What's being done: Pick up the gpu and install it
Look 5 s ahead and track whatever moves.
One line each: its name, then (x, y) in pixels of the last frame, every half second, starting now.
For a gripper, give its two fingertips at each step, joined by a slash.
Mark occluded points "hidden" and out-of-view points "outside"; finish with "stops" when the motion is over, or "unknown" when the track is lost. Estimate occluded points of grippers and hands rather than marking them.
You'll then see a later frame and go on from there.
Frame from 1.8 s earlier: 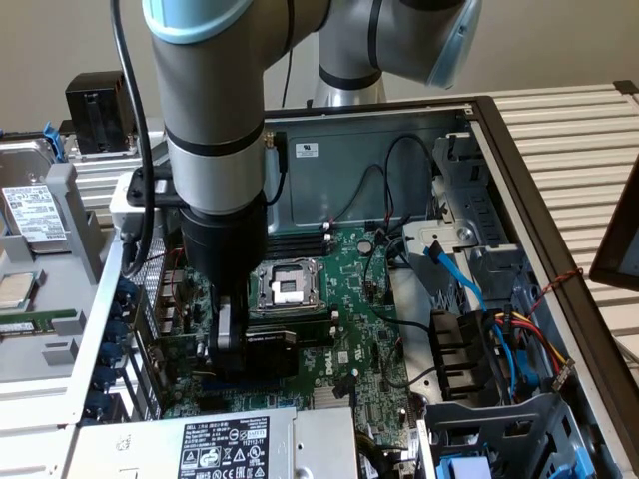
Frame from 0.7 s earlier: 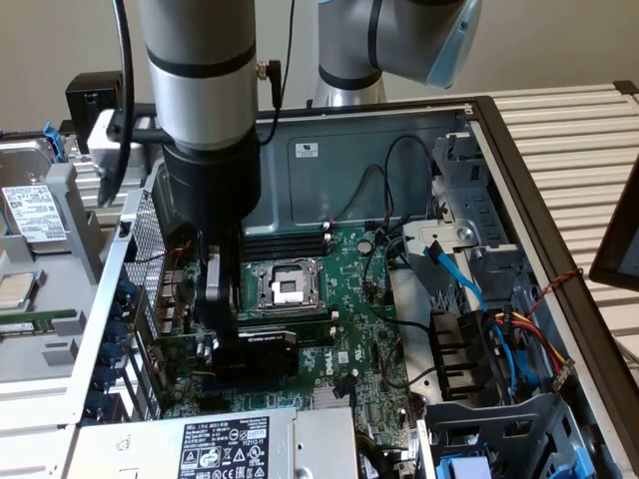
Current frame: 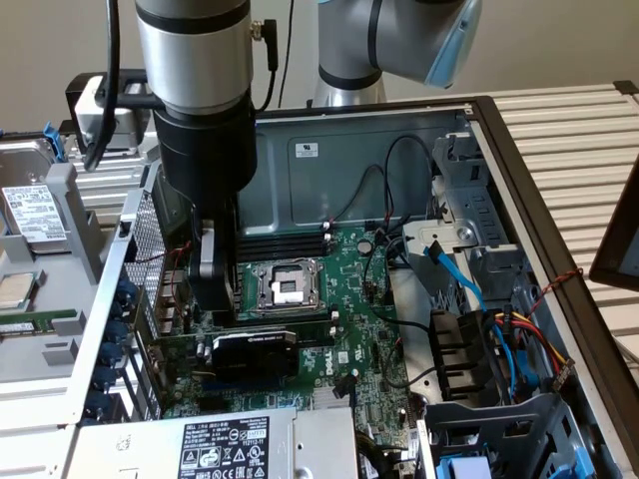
black two-finger gripper: (224, 323)/(225, 302) (224, 323)/(225, 302) (223, 323)/(224, 304) (220, 322)/(221, 307) (218, 321)/(218, 310) (215, 320)/(215, 313) (212, 321)/(212, 316) (211, 325)/(211, 320) (211, 331)/(211, 326) stops

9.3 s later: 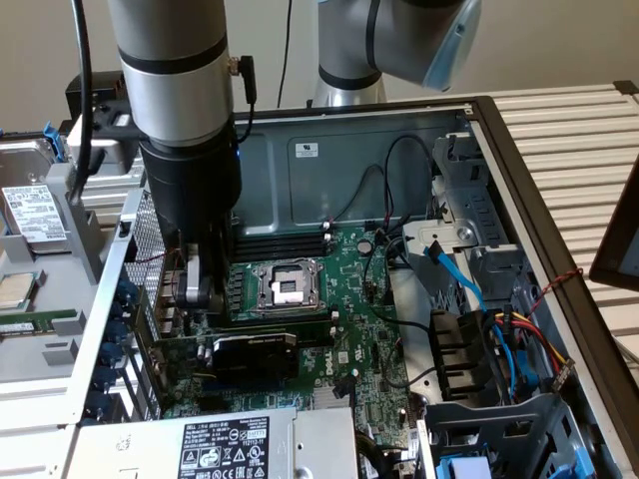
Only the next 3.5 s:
black two-finger gripper: (217, 325)/(217, 320) (222, 330)/(222, 325) (227, 335)/(227, 330) (232, 340)/(232, 335) (237, 344)/(237, 339) (237, 346)/(237, 341) (234, 338)/(234, 333) (230, 317)/(230, 312)

